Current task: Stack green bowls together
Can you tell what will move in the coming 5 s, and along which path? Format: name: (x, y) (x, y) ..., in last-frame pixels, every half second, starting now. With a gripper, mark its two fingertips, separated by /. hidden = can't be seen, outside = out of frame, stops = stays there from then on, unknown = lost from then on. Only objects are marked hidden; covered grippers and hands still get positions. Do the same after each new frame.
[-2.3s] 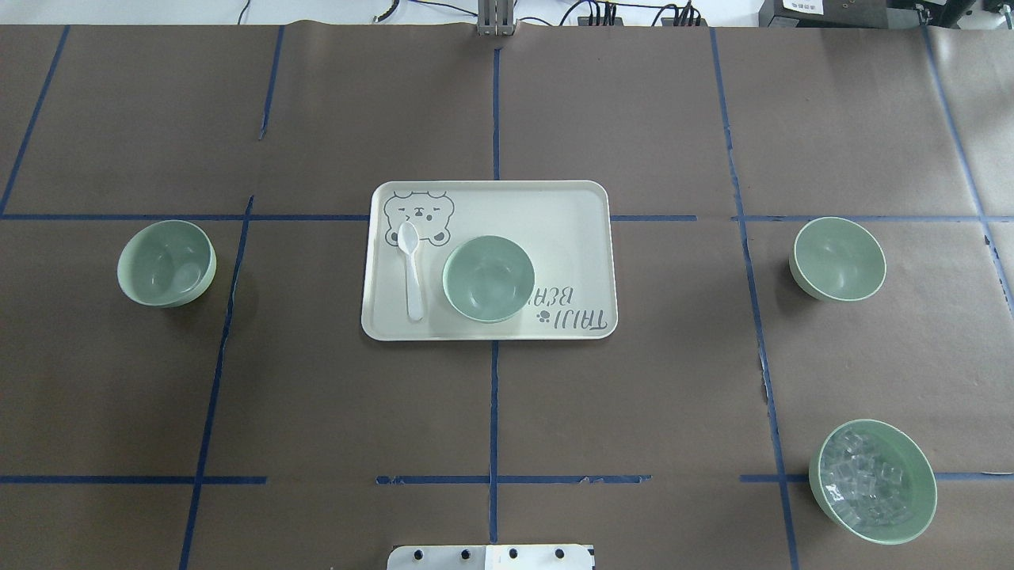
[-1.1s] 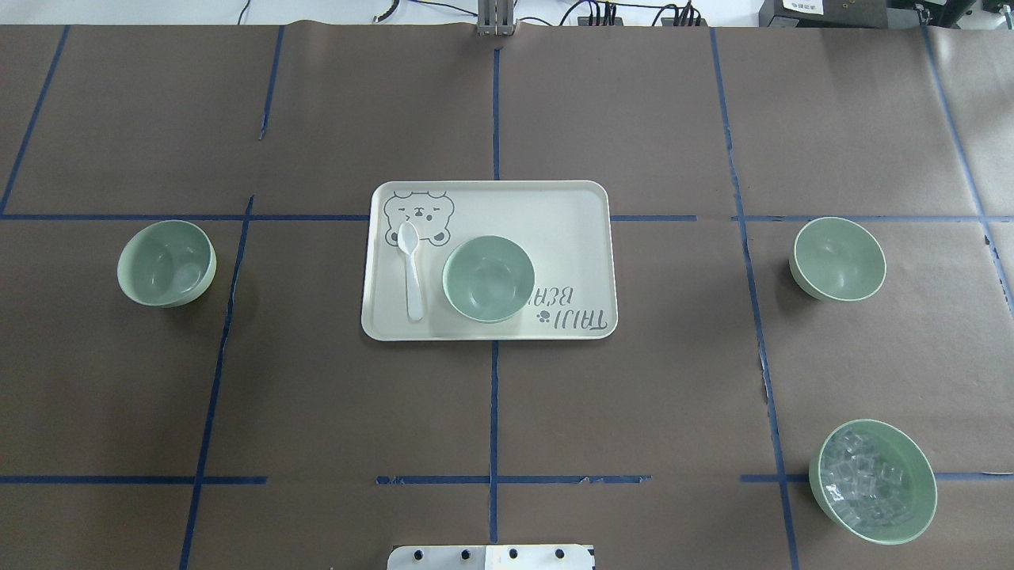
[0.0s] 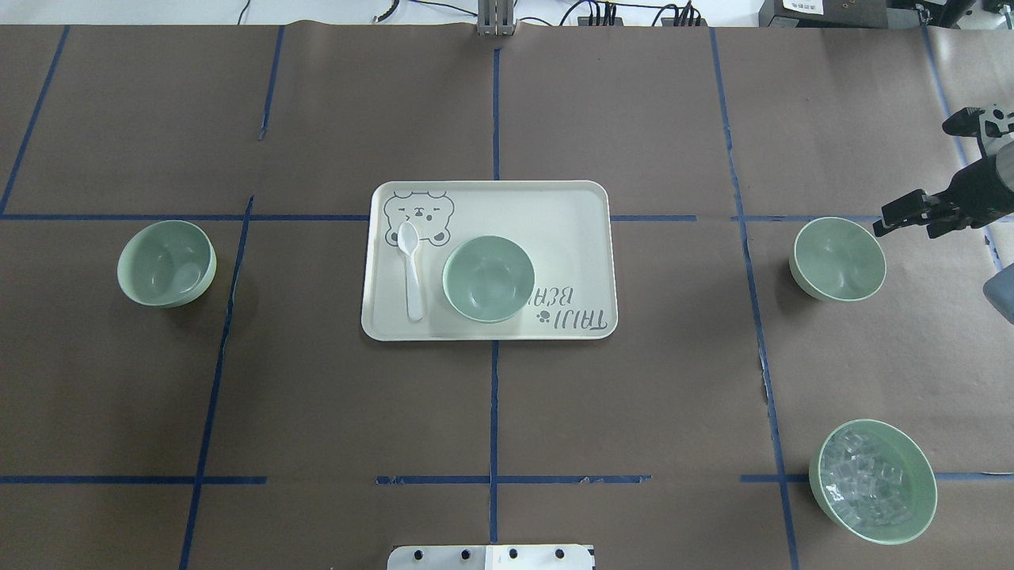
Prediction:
empty green bowl: (837, 260) (837, 260) (836, 260) (828, 255) (664, 253) (535, 255) (489, 262) (484, 267) (487, 272) stops
robot's left gripper: outside outside outside outside outside outside outside outside/(26, 233) (18, 238)/(74, 238) (71, 256)/(128, 255) (97, 269)/(155, 267)
robot's right gripper: (878, 231)/(928, 232) (860, 254)/(907, 255) (857, 265)/(882, 266) (861, 264)/(863, 264) (719, 253)/(721, 254) (560, 274)/(562, 275) (530, 276)/(532, 277) (527, 282)/(529, 283) (527, 284)/(531, 286) (513, 242)/(557, 261) (605, 178)/(661, 211)

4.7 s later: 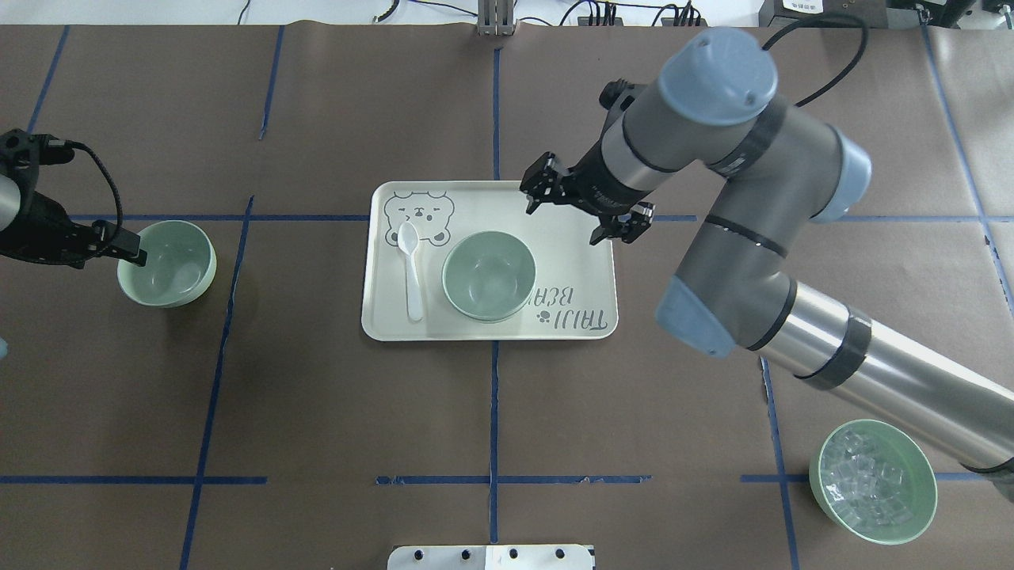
empty green bowl: (166, 263) (166, 263) (170, 262) (203, 255) (340, 229) (457, 212) (482, 237) (485, 253) (486, 264) stops
robot's left gripper: (85, 262)/(142, 260) (98, 269)/(156, 267) (111, 269)/(154, 268) (151, 260)/(155, 260) (298, 214)/(301, 213) (419, 234)/(422, 233) (437, 253)/(440, 252) (444, 270)/(447, 270) (439, 276)/(450, 274) (400, 263)/(452, 252) (206, 189)/(268, 195)
robot's right gripper: (537, 210)/(590, 236) (620, 177)/(677, 210) (632, 177)/(688, 210) (646, 172)/(701, 205) (707, 182)/(764, 205) (747, 187)/(805, 205) (757, 191)/(815, 207) (757, 191)/(814, 207) (757, 192)/(814, 207) (766, 187)/(823, 203) (867, 172)/(924, 180)

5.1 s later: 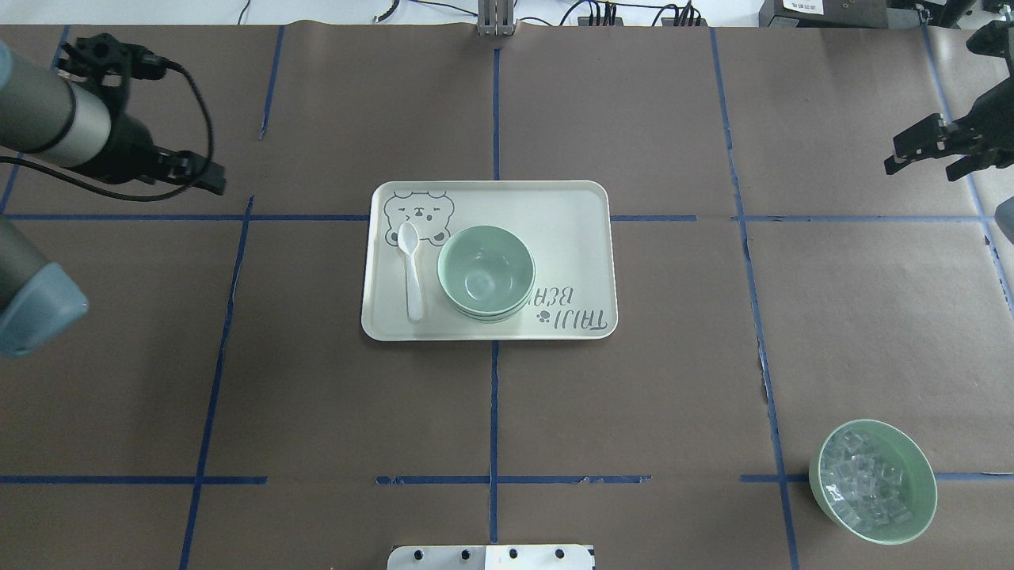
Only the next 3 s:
robot's left gripper: (158, 176)/(221, 187) outside outside outside outside outside outside
robot's right gripper: (890, 169)/(948, 175) (1005, 163)/outside outside outside stops

